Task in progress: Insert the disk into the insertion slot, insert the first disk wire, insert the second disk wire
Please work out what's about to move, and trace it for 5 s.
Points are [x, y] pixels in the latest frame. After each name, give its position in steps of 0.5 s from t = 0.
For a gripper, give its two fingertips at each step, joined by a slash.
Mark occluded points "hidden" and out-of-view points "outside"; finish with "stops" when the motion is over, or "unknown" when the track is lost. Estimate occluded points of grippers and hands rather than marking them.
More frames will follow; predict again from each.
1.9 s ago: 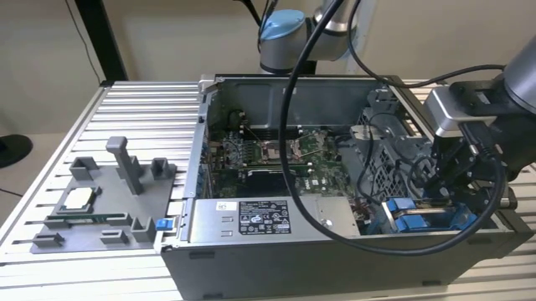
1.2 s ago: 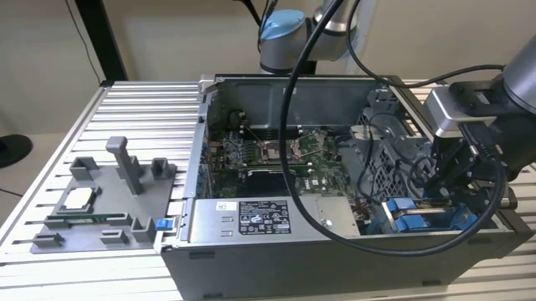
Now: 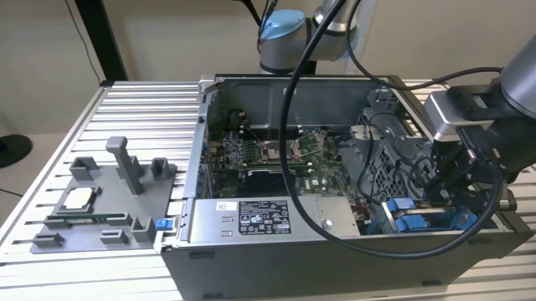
gripper: [434, 192]/[434, 192] [435, 193]/[435, 193] [435, 194]/[435, 194] [435, 193]/[435, 193] [434, 192]/[434, 192] [434, 193]/[434, 193] [434, 195]/[434, 195] [433, 194]/[433, 194] [432, 195]/[432, 195] [430, 198]/[430, 198] [421, 169]/[447, 223]

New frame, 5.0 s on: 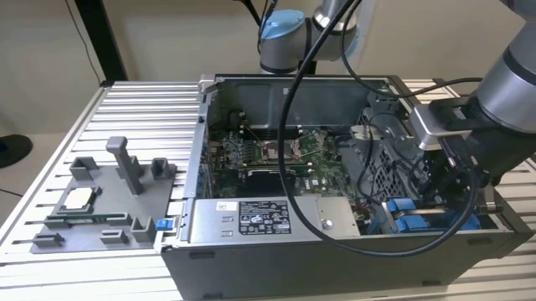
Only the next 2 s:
gripper: [421, 169]/[447, 223] [426, 161]/[454, 215] [433, 150]/[463, 205] [440, 138]/[473, 193] [442, 135]/[475, 191]

